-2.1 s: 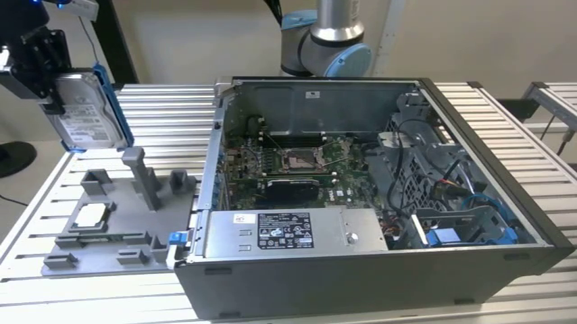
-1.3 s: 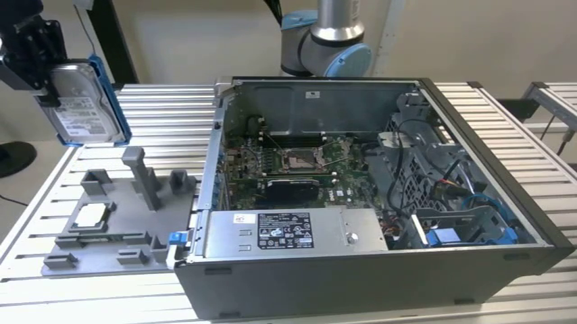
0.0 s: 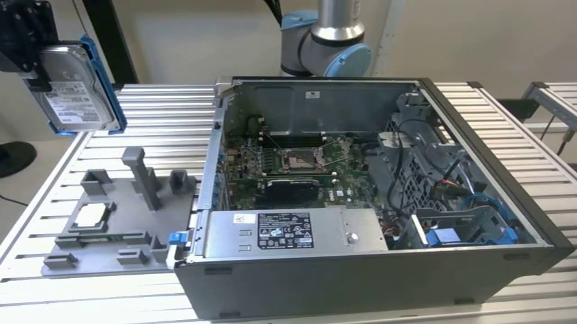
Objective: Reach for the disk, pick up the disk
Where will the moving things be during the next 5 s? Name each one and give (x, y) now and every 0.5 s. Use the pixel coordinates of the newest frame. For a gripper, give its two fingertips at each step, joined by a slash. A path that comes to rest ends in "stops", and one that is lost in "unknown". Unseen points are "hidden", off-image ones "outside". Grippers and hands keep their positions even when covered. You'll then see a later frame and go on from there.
hard disk in blue caddy: (70, 88) (68, 84) (65, 79) (61, 73) (58, 68) (55, 64) (53, 59) (50, 55) (47, 50) (44, 46) (41, 41)
gripper: (51, 87)/(51, 87) (48, 82)/(48, 82) (45, 77)/(45, 77) (42, 72)/(42, 72) (39, 67)/(39, 67) (36, 62)/(36, 62) (34, 58)/(34, 58) (31, 53)/(31, 53) (27, 47)/(27, 47) (24, 42)/(24, 42) (21, 37)/(21, 37)

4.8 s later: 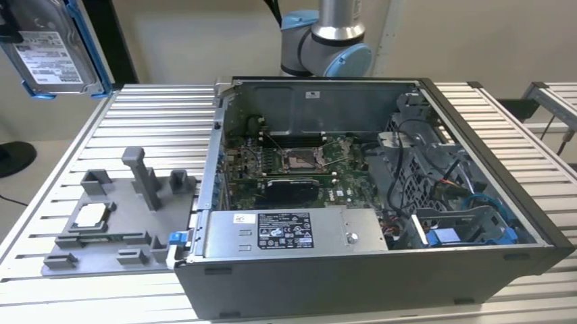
hard disk in blue caddy: (42, 43) (40, 39) (36, 33) (34, 30) (33, 28) (35, 28) (36, 28) (38, 28) (42, 28) (46, 28) (52, 28)
gripper: (23, 39)/(23, 39) (20, 34)/(20, 34) (16, 29)/(16, 29) (13, 24)/(13, 24) (13, 24)/(13, 24) (14, 24)/(14, 24) (16, 24)/(16, 24) (18, 24)/(18, 24) (23, 24)/(23, 24) (27, 24)/(27, 24) (32, 24)/(32, 24)

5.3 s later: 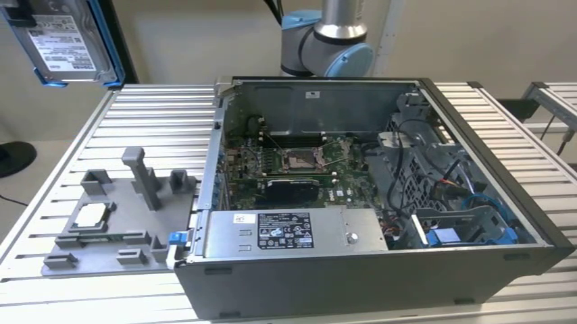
hard disk in blue caddy: (55, 28) (60, 28) (65, 28) (69, 28) (76, 28) (82, 28) (89, 28) (95, 28) (102, 28) (109, 28) (116, 28)
gripper: (36, 24)/(36, 24) (41, 24)/(41, 24) (46, 23)/(46, 23) (51, 23)/(51, 23) (57, 23)/(57, 23) (63, 23)/(63, 23) (70, 23)/(70, 23) (77, 23)/(77, 23) (84, 23)/(84, 23) (92, 23)/(92, 23) (100, 23)/(100, 23)

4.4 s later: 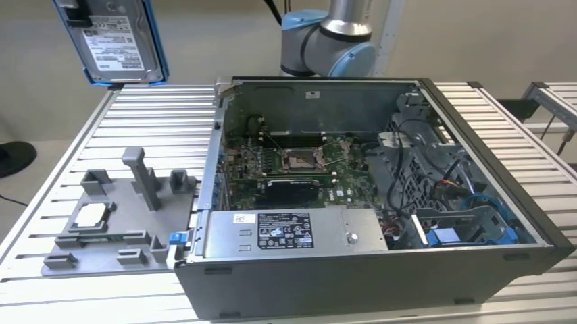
hard disk in blue caddy: (107, 28) (115, 28) (123, 28) (131, 28) (141, 28) (150, 28) (159, 28) (173, 28) (185, 28) (196, 28) (208, 28)
gripper: (91, 23)/(91, 23) (99, 23)/(99, 23) (106, 23)/(106, 23) (114, 23)/(114, 23) (122, 23)/(122, 23) (131, 22)/(131, 22) (145, 22)/(145, 22) (158, 22)/(158, 22) (171, 22)/(171, 22) (183, 22)/(183, 22) (195, 22)/(195, 22)

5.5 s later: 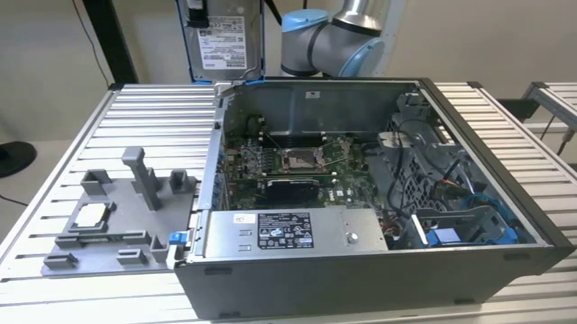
hard disk in blue caddy: (219, 28) (230, 28) (241, 28) (252, 28) (263, 28) (273, 28) (283, 28) (293, 28) (301, 28) (311, 28) (321, 28)
gripper: (206, 22)/(206, 22) (217, 22)/(217, 22) (228, 21)/(228, 21) (239, 21)/(239, 21) (249, 21)/(249, 21) (259, 21)/(259, 21) (268, 21)/(268, 21) (278, 21)/(278, 21) (288, 21)/(288, 21) (297, 21)/(297, 21) (307, 21)/(307, 21)

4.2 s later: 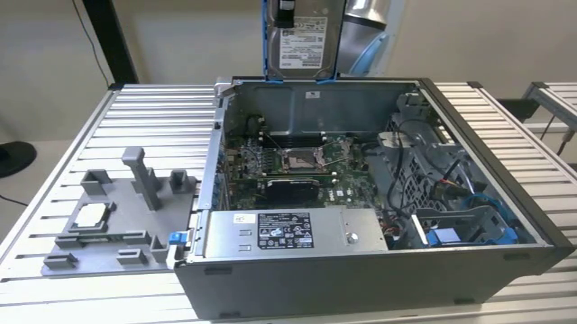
hard disk in blue caddy: (305, 28) (315, 28) (324, 28) (334, 28) (344, 28) (357, 28) (369, 28) (382, 28) (394, 28) (404, 28) (411, 28)
gripper: (291, 21)/(291, 21) (301, 21)/(301, 21) (311, 21)/(311, 21) (321, 21)/(321, 21) (331, 21)/(331, 21) (342, 21)/(342, 21) (355, 21)/(355, 21) (368, 21)/(368, 21) (380, 21)/(380, 21) (392, 20)/(392, 20) (402, 20)/(402, 20)

